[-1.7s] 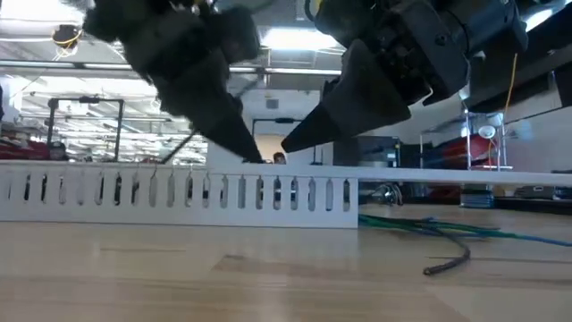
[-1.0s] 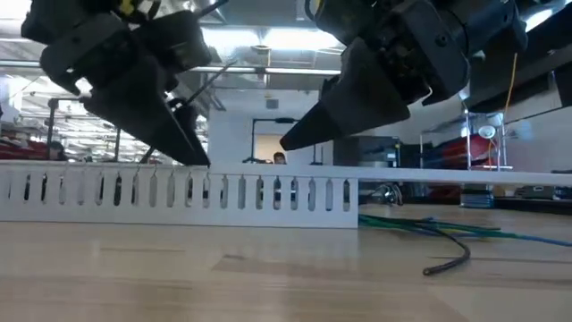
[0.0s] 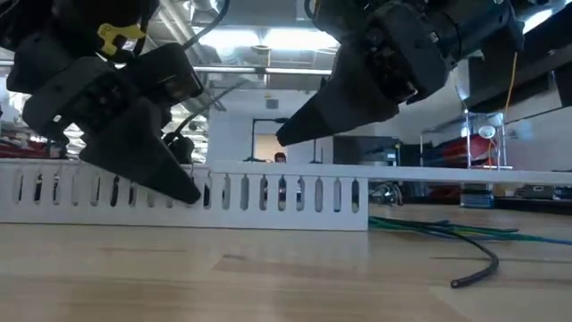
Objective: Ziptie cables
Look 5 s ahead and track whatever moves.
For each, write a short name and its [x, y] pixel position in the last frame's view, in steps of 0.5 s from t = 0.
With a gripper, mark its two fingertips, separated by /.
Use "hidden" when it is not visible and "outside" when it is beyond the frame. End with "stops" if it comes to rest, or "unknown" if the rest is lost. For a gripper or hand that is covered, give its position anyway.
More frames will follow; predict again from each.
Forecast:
white slotted cable duct: [182, 196] [182, 196] [181, 196] [183, 196] [191, 196] [194, 196] [206, 196] stops
long white duct cover: [395, 173] [388, 173] [381, 173] [378, 173] [388, 174] [391, 173] [400, 173] [399, 173] [389, 172] [377, 171] [377, 171]
bundle of green, blue and black cables: [444, 232] [443, 232] [442, 232] [446, 231] [462, 231] [467, 231] [488, 232] stops
left gripper: [196, 200]/[196, 177] [194, 201]/[194, 177] [192, 202]/[192, 178] [193, 198]/[193, 175] [195, 179]/[197, 165] [145, 168]/[170, 165] [197, 192]/[193, 175] [199, 196]/[192, 178] [197, 198]/[190, 179] [192, 197]/[187, 178] [184, 184]/[181, 170]
right gripper: [282, 146]/[276, 136] [240, 151]/[235, 142] [199, 156]/[194, 147] [173, 159]/[169, 150] [190, 154]/[186, 146] [257, 128]/[252, 122] [277, 162]/[273, 158] [281, 163]/[277, 159] [240, 163]/[236, 158] [184, 162]/[180, 158] [183, 163]/[179, 159]

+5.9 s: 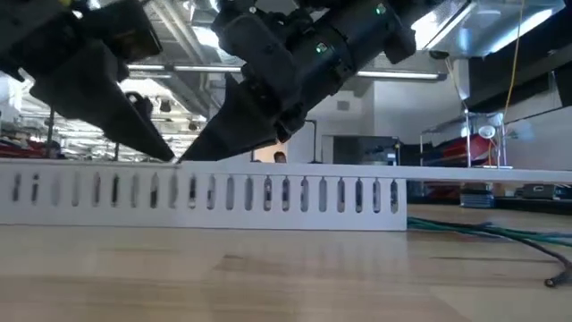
long white duct cover: [376, 172] [382, 173] [377, 173] [359, 172] [343, 171] [337, 171] [334, 171] [335, 171] [323, 170] [295, 170] [286, 170]
left gripper: [169, 161]/[172, 157] [122, 161]/[161, 165] [144, 207]/[156, 177] [140, 209]/[151, 178] [141, 208]/[150, 178] [144, 198]/[153, 174] [89, 197]/[113, 174] [61, 197]/[90, 174] [65, 198]/[90, 174] [58, 199]/[86, 174] [41, 199]/[75, 173]
right gripper: [181, 165]/[177, 161] [272, 130]/[267, 124] [289, 165]/[282, 158] [223, 162]/[218, 155] [167, 160]/[163, 153] [154, 159]/[149, 153] [157, 159]/[153, 152] [189, 150]/[185, 143] [209, 145]/[205, 139] [145, 159]/[140, 152] [103, 157]/[98, 151]

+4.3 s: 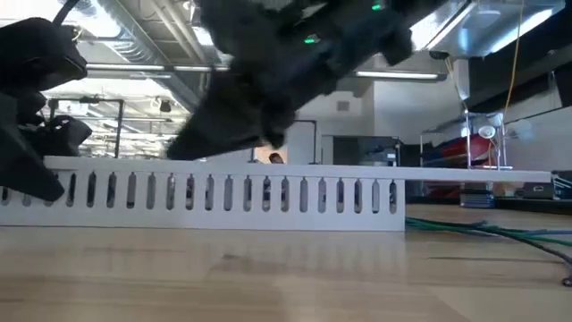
white slotted cable duct: [201, 197] [198, 197] [195, 196] [192, 195] [190, 193] [187, 194] stops
long white duct cover: [299, 170] [289, 170] [282, 170] [280, 170] [273, 169] [241, 169] [231, 169] [221, 168] [214, 168] [225, 168] [223, 168]
bundle of green, blue and black cables: [484, 231] [478, 230] [468, 229] [460, 227] [453, 224] [447, 223] stops
left gripper: [58, 199]/[86, 174] [57, 199]/[87, 174] [17, 199]/[57, 171] [7, 194]/[47, 171] [14, 189]/[48, 172] [4, 191]/[40, 170] [2, 188]/[28, 165] [1, 185]/[16, 159] outside [0, 195]/[16, 168] [0, 195]/[16, 168]
right gripper: [172, 160]/[167, 153] [105, 157]/[100, 151] [100, 157]/[96, 151] [153, 149]/[149, 142] [220, 143]/[215, 136] [173, 162]/[169, 156] [136, 160]/[132, 154] [99, 159]/[94, 153] [83, 157]/[79, 152] [118, 120]/[113, 114] [196, 162]/[191, 157]

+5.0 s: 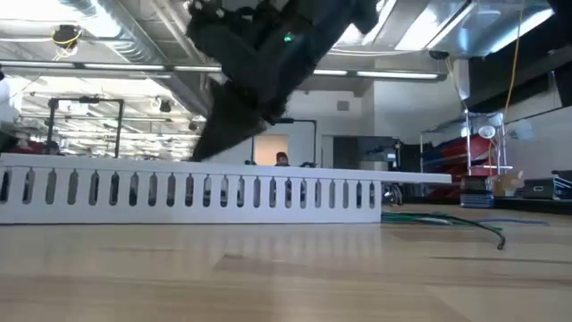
white slotted cable duct: [184, 193] [192, 194] [199, 194] [204, 194] stops
long white duct cover: [223, 168] [231, 168] [240, 169] [245, 169] [246, 169] [241, 169] [232, 168] [232, 168] [232, 168] [232, 168] [243, 168]
bundle of green, blue and black cables: [446, 220] [462, 220] [478, 221] [488, 221] [492, 220] [492, 220] [489, 220] [491, 220] [493, 219] stops
left gripper: [0, 195]/[16, 168] [16, 178]/[42, 163] [32, 161]/[68, 157] [32, 159]/[72, 156] [9, 180]/[41, 160] outside outside outside outside outside [0, 189]/[30, 165]
right gripper: [196, 162]/[191, 157] [175, 148]/[170, 143] [154, 134]/[149, 129] [146, 126]/[141, 119] [157, 124]/[151, 118] [168, 127]/[161, 121] [178, 133]/[171, 127] [178, 133]/[172, 127] [177, 133]/[171, 127] [164, 137]/[158, 131] [125, 146]/[120, 139]

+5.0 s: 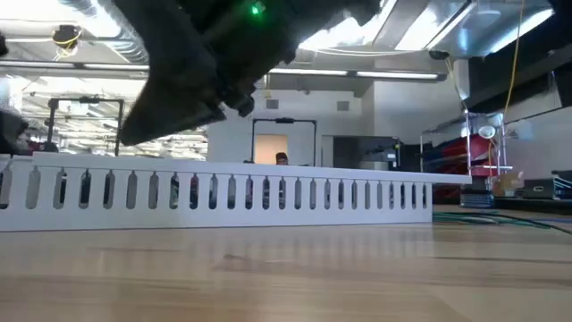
long white duct cover: [243, 168] [240, 168] [229, 168] [217, 168] [223, 168] [220, 167] [221, 167] [222, 167] [218, 166] [212, 165] [212, 165]
left gripper: [0, 189]/[30, 165] [13, 189]/[30, 167] [8, 190]/[26, 168] [4, 191]/[22, 169] [5, 220]/[20, 182] outside outside outside outside outside outside
right gripper: [125, 146]/[120, 139] [113, 150]/[108, 140] [76, 153]/[71, 145] [38, 156]/[33, 149] [3, 154]/[0, 147] [0, 151]/[0, 143] [70, 155]/[68, 148] [141, 158]/[137, 153] [122, 157]/[118, 151] [81, 153]/[78, 148] [85, 146]/[81, 141]

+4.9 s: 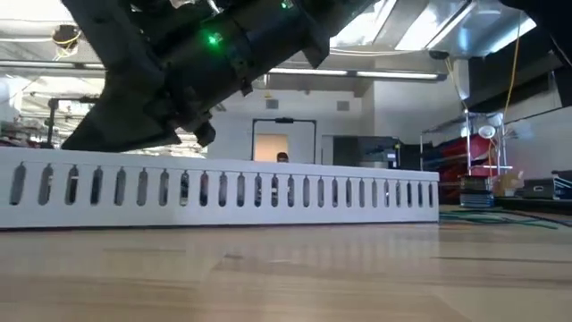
white slotted cable duct: [209, 193] [214, 196] [214, 196] [238, 195] [267, 194] [279, 194] stops
long white duct cover: [210, 165] [222, 167] [222, 167] [243, 170] [270, 174] [282, 175] stops
bundle of green, blue and black cables: [493, 216] [503, 216] [503, 216] [499, 215] [490, 215] [483, 215] stops
left gripper: outside [0, 116]/[11, 107] [70, 84]/[131, 85] [143, 151]/[170, 151] [194, 177]/[204, 177] [203, 156]/[200, 159] [195, 121]/[172, 131] [187, 86]/[144, 102] [168, 82]/[125, 113] [154, 76]/[116, 116] [150, 72]/[114, 113]
right gripper: [65, 151]/[62, 146] [164, 128]/[159, 122] [343, 131]/[339, 125] [403, 167]/[398, 162] [420, 183]/[416, 178] [419, 160]/[424, 162] [424, 120]/[445, 133] [429, 81]/[466, 104] [438, 78]/[480, 113] [441, 86]/[483, 126] [441, 91]/[483, 129]

